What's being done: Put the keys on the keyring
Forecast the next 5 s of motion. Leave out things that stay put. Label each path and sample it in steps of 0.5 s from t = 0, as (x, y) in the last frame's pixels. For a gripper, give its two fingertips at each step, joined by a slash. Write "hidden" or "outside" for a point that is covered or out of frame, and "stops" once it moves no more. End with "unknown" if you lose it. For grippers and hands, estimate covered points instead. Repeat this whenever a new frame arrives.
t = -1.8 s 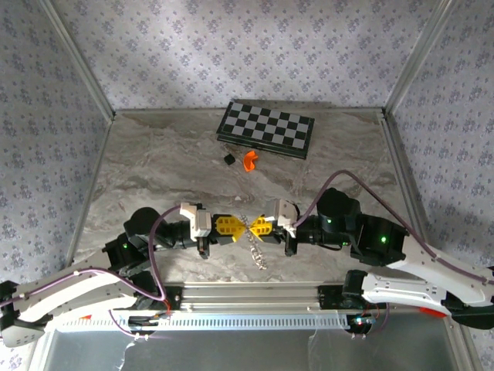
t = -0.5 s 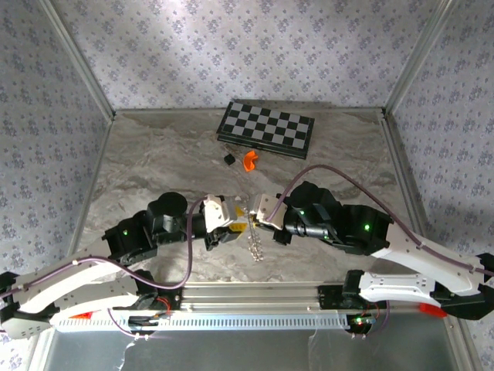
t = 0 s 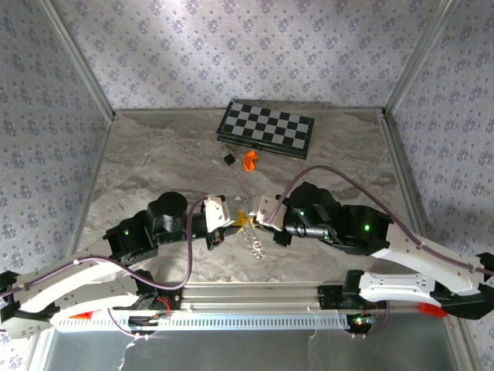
robot's right gripper: (253, 219)/(253, 219) (254, 224)/(254, 221) (254, 226)/(255, 219) (257, 229)/(257, 226) (255, 233)/(256, 225) (253, 233)/(254, 225) (253, 228)/(253, 228) (252, 226)/(252, 226) (251, 227)/(251, 227) (250, 229)/(250, 229) (259, 242)/(264, 220)

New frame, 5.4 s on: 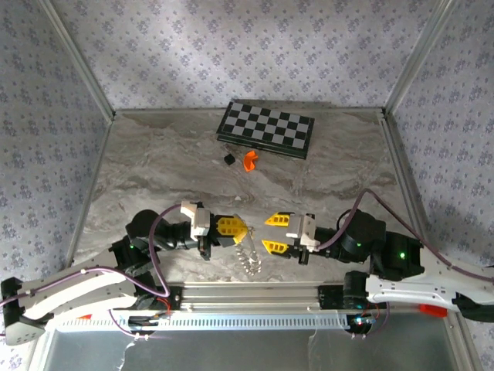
large metal keyring disc with small rings: (247, 246) (254, 245) (249, 247) (253, 248) (254, 243) (253, 236) (254, 237) (253, 239) (251, 241) (251, 243) (245, 247)
key with yellow tag: (252, 236) (257, 237) (259, 234) (258, 233) (259, 230) (261, 225) (259, 227) (260, 228) (260, 228) (259, 230) (252, 235)
robot's left gripper: (247, 227)/(247, 227) (249, 232)/(249, 232) (248, 232)/(248, 232) (249, 232)/(249, 232) (249, 229)/(249, 232) (239, 222)/(240, 233) (249, 222)/(250, 232) (253, 221)/(254, 226) (255, 225)/(255, 225) (251, 228)/(251, 228) (246, 228)/(246, 228)
robot's right gripper: (261, 240)/(265, 224) (257, 241)/(258, 228) (253, 239)/(254, 231) (253, 236)/(254, 231) (253, 234)/(254, 233) (259, 224)/(259, 223) (258, 226)/(258, 226) (258, 229)/(258, 228) (259, 228)/(259, 228) (257, 231)/(259, 220) (256, 237)/(257, 224)

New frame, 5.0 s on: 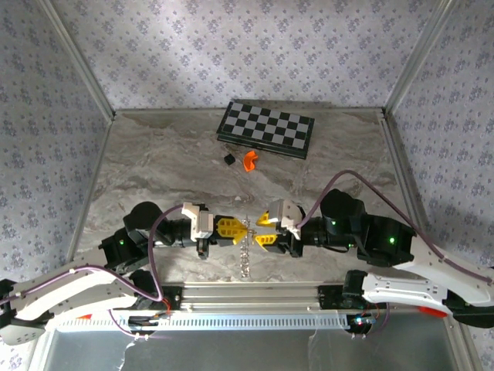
large metal keyring disc with small rings: (245, 247) (245, 248) (245, 250) (244, 251) (240, 249) (239, 246) (241, 246) (243, 246) (244, 243) (244, 241) (246, 235)
key with yellow tag: (252, 235) (254, 235) (255, 235) (253, 237) (248, 240) (247, 235) (248, 233) (249, 231) (250, 229) (251, 226) (253, 220)
robot's left gripper: (246, 228)/(246, 229) (247, 230)/(247, 230) (247, 231)/(247, 231) (245, 232)/(245, 232) (243, 232)/(243, 232) (243, 232)/(243, 232) (239, 231)/(239, 231) (239, 228)/(239, 228) (243, 227)/(243, 227) (242, 226)/(242, 226) (241, 219)/(243, 226)
robot's right gripper: (255, 237)/(257, 225) (256, 239)/(257, 230) (255, 235)/(255, 235) (252, 242)/(253, 228) (250, 248)/(251, 232) (241, 248)/(242, 235) (242, 242)/(242, 240) (245, 234)/(246, 233) (247, 232)/(248, 231) (251, 229)/(251, 228) (250, 224)/(250, 223)

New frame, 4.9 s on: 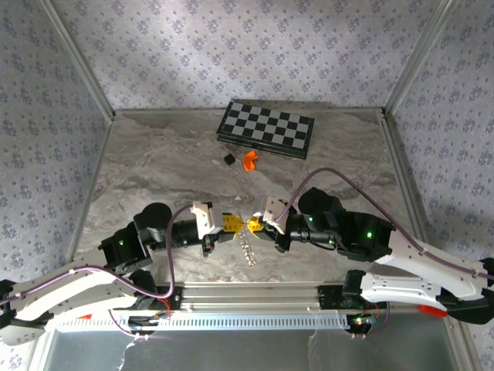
large metal keyring disc with small rings: (245, 239) (252, 220) (255, 200) (245, 182) (241, 183) (246, 196) (253, 207) stops
key with yellow tag: (252, 224) (256, 203) (260, 186) hidden hidden hidden hidden (270, 240) stops
robot's left gripper: (243, 223)/(243, 223) (232, 204)/(246, 235) (220, 196)/(242, 220) (217, 195)/(240, 218) (216, 197)/(239, 220) (214, 199)/(236, 221) (208, 200)/(231, 220) (193, 201)/(219, 217) (163, 194)/(195, 200) (122, 199)/(153, 191) (121, 198)/(148, 189)
robot's right gripper: (249, 225)/(249, 224) (254, 212)/(255, 211) (262, 185)/(262, 184) (247, 164)/(248, 164) (249, 184)/(249, 183) (260, 216)/(260, 216) (271, 235)/(273, 234) (274, 234)/(288, 229) (304, 194)/(334, 191) (341, 184)/(370, 191) (337, 181)/(365, 185)

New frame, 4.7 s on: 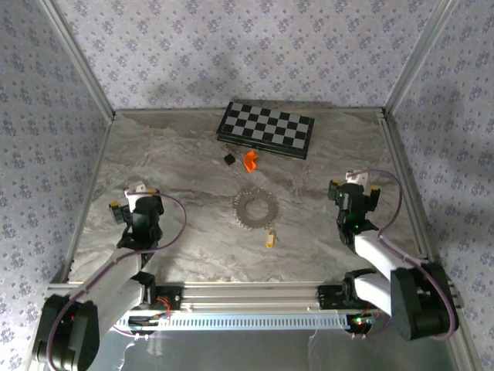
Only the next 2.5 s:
robot's left gripper: (117, 202)/(146, 192) (124, 193)/(151, 184) (126, 186)/(153, 178) (128, 180)/(155, 174) (134, 180)/(161, 176) (134, 180)/(161, 176)
robot's right gripper: (340, 182)/(369, 188) (337, 179)/(365, 183) (338, 174)/(366, 179) stops

